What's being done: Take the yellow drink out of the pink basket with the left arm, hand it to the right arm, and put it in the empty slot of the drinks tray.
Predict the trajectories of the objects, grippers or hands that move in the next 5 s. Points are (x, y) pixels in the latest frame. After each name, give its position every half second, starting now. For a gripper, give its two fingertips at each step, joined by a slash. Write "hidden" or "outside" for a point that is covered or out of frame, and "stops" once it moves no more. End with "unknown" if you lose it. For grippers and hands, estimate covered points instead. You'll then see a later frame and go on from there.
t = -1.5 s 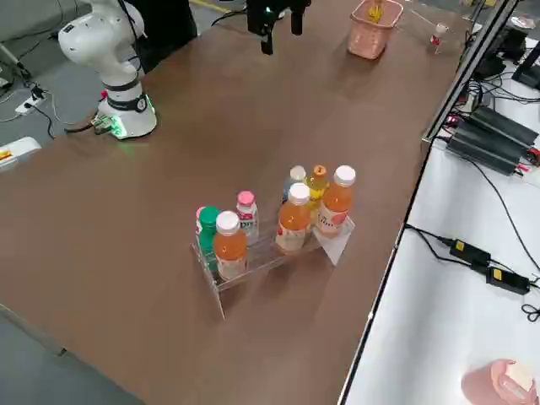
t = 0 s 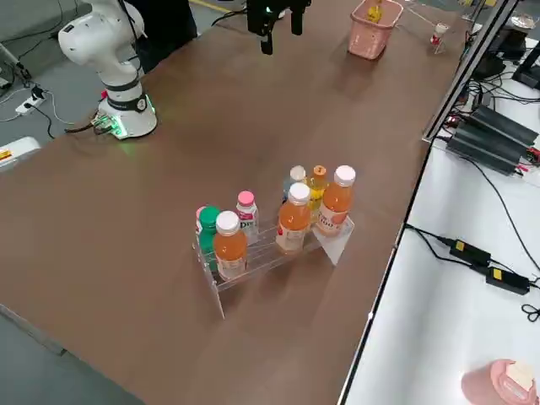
robot's left gripper: outside outside outside outside (388, 1)/outside (384, 6)/outside (381, 4)/outside stops

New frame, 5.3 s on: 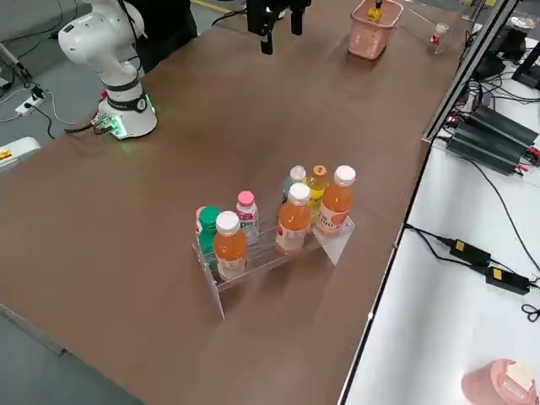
yellow drink bottle: (372, 24) (372, 24) (372, 24) (375, 20) (381, 12) (387, 3) (384, 2) (376, 6) (369, 10) (358, 24) (344, 45)
robot's left gripper: (379, 4)/(380, 1) (379, 4)/(380, 1) (379, 3)/(380, 1) (380, 3)/(381, 0) outside outside outside outside outside outside (360, 18)/(362, 15)

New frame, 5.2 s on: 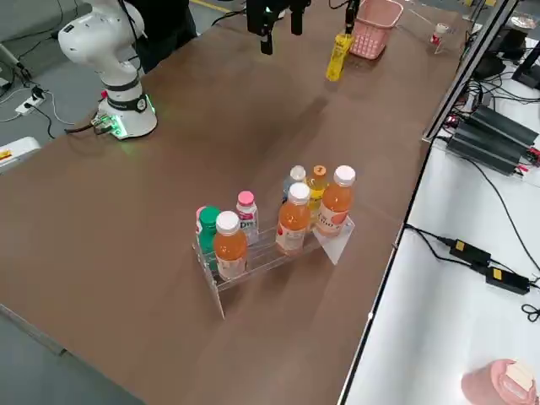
yellow drink bottle: (339, 54) (337, 66) (335, 76) (334, 78) stops
robot's left gripper: (350, 29)/(352, 25) (347, 41)/(348, 38) (345, 52)/(346, 49) (341, 58)/(343, 54) (341, 61)/(344, 55) (350, 48)/(353, 38) (381, 3)/outside outside outside outside outside
robot's right gripper: (268, 52)/(296, 34) (268, 52)/(296, 34) (268, 52)/(296, 34) (268, 52)/(296, 34) (268, 52)/(296, 34) (268, 52)/(296, 34) (268, 52)/(296, 34) (268, 49)/(295, 31) (259, 29)/(287, 11) outside outside

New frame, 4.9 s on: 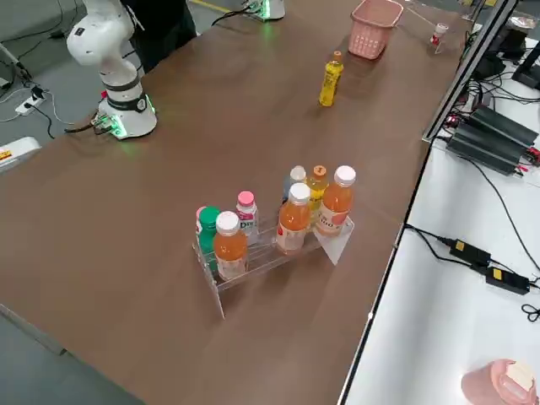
robot's right gripper: outside (313, 3)/outside (327, 29)/(333, 16) (332, 47)/(341, 35) (327, 51)/(339, 42) (329, 55)/(341, 46) (330, 57)/(340, 50) (331, 60)/(340, 53) stops

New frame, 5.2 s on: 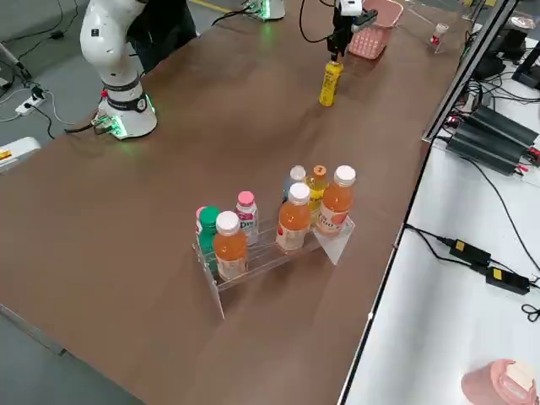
yellow drink bottle: (332, 79) (332, 79) (332, 79) (330, 73) (328, 63) (316, 64) (290, 81) (264, 99) (253, 122) (251, 145) (264, 166)
robot's right gripper: (334, 59)/(341, 55) (333, 61)/(340, 56) (334, 61)/(340, 57) (335, 61)/(340, 57) (332, 41)/(337, 38) (327, 33)/(334, 30) (299, 52)/(310, 49) (263, 67)/(276, 65) (250, 77)/(264, 74) (244, 119)/(259, 115) (260, 136)/(275, 132)

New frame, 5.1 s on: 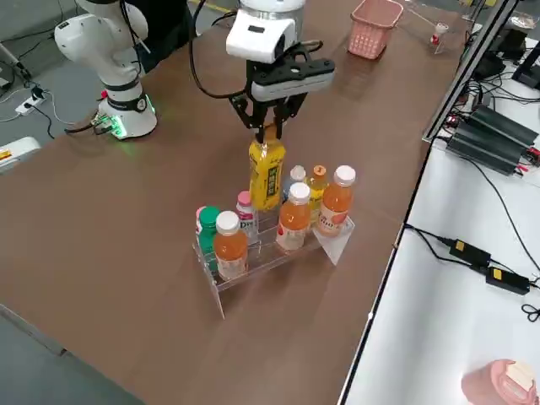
yellow drink bottle: (267, 170) (270, 182) (273, 194) (274, 202) (274, 207) (273, 211) (271, 213) (271, 214) (270, 215) (268, 217) (267, 218)
robot's right gripper: (261, 139)/(276, 135) (264, 153)/(278, 149) (272, 169)/(286, 165) (273, 179)/(287, 175) (273, 186)/(287, 182) (273, 188)/(286, 184) (270, 192)/(283, 188) (269, 193)/(282, 189) (269, 193)/(282, 189) (266, 193)/(286, 187) (261, 191)/(294, 179)

